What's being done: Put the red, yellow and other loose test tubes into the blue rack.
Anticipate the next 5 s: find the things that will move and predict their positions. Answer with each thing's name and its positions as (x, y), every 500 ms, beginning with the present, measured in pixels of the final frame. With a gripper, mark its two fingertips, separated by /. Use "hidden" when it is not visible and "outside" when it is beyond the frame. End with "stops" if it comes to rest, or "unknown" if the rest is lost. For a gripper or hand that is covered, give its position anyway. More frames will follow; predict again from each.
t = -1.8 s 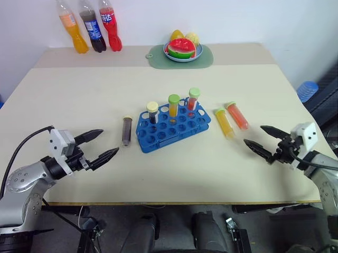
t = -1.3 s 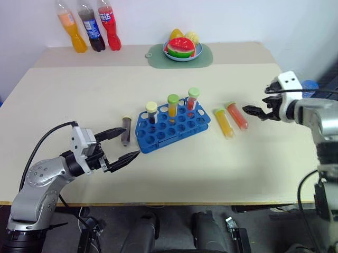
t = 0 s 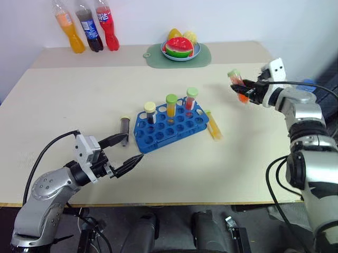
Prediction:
red test tube with green cap: (239, 86) (219, 93) (205, 101) (198, 109) (200, 114) stops
yellow test tube with green cap: (212, 125) (210, 125) (210, 125) (213, 122) (224, 119) (232, 120) (232, 120) (232, 120) (234, 120) (254, 132) (230, 131)
left gripper: (128, 134)/(144, 154) (136, 129)/(152, 149) (140, 125)/(156, 146) (153, 120)/(172, 141) (141, 114)/(163, 132) (107, 115)/(128, 126) (116, 125)/(129, 144) (129, 130)/(136, 155) (142, 128)/(148, 154) (146, 127)/(153, 151) (148, 127)/(155, 151)
right gripper: (231, 86)/(241, 80) (211, 92)/(221, 87) (197, 99)/(208, 95) (188, 107)/(201, 98) (195, 116)/(210, 100) (207, 120)/(222, 105) (215, 118)/(232, 107) (220, 117)/(238, 109) (225, 120)/(238, 115) (246, 132)/(257, 125) (221, 132)/(230, 123)

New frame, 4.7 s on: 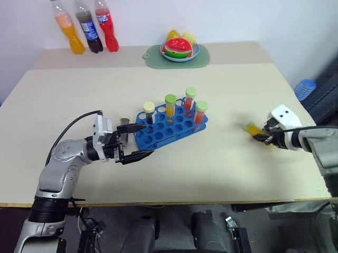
yellow test tube with green cap: (261, 135) (214, 129) (239, 153) (241, 154) (242, 153) (214, 139) (185, 120) (174, 115) (179, 123) stops
left gripper: (147, 126)/(154, 151) (148, 127)/(155, 151) (146, 128)/(154, 152) (147, 130)/(156, 153) (149, 131)/(158, 154) (147, 132)/(157, 155) (141, 135)/(154, 159) (138, 140)/(153, 164) (140, 136)/(157, 158) (110, 110)/(132, 115) (118, 110)/(133, 115)
right gripper: (253, 137)/(263, 129) (204, 130)/(214, 121) (231, 158)/(237, 148) (235, 158)/(240, 148) (238, 157)/(243, 147) (209, 145)/(215, 135) (178, 124)/(188, 117) (167, 117)/(177, 112) (165, 124)/(183, 110) (181, 134)/(193, 116) (194, 136)/(205, 117)

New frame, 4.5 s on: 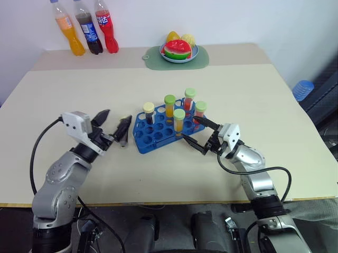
dark test tube with cream cap: (125, 131) (126, 131) (127, 131) (128, 131) (128, 131) (128, 131) (115, 132) (125, 126) (138, 118) (149, 112) (159, 120)
left gripper: (110, 110)/(132, 115) (118, 110)/(133, 115) (127, 110)/(134, 114) (135, 110)/(137, 114) (139, 118)/(141, 122) (129, 124)/(132, 129) (129, 125)/(131, 130) (134, 121)/(136, 127) (145, 114)/(148, 121) (153, 109)/(157, 117) (161, 117)/(165, 126)
right gripper: (181, 134)/(193, 116) (194, 136)/(205, 117) (206, 138)/(216, 119) (217, 143)/(225, 122) (220, 152)/(227, 130) (217, 152)/(223, 129) (215, 149)/(222, 126) (215, 149)/(222, 127) (214, 149)/(222, 128) (214, 150)/(223, 130) (214, 151)/(224, 131)

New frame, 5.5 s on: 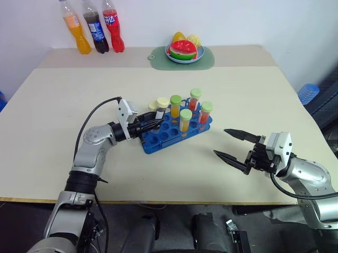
dark test tube with cream cap: (160, 115) (158, 117) (160, 116) (158, 113) (157, 108) (161, 117) (161, 118) (162, 121) (162, 127) (160, 124) (161, 124)
left gripper: (160, 112)/(164, 120) (160, 115)/(164, 123) (160, 114)/(165, 122) (159, 111)/(164, 119) (157, 105)/(162, 112) (162, 115)/(166, 122) (162, 115)/(167, 123) (163, 115)/(169, 126) (162, 112)/(171, 129) (149, 101)/(163, 119) (143, 112)/(156, 131)

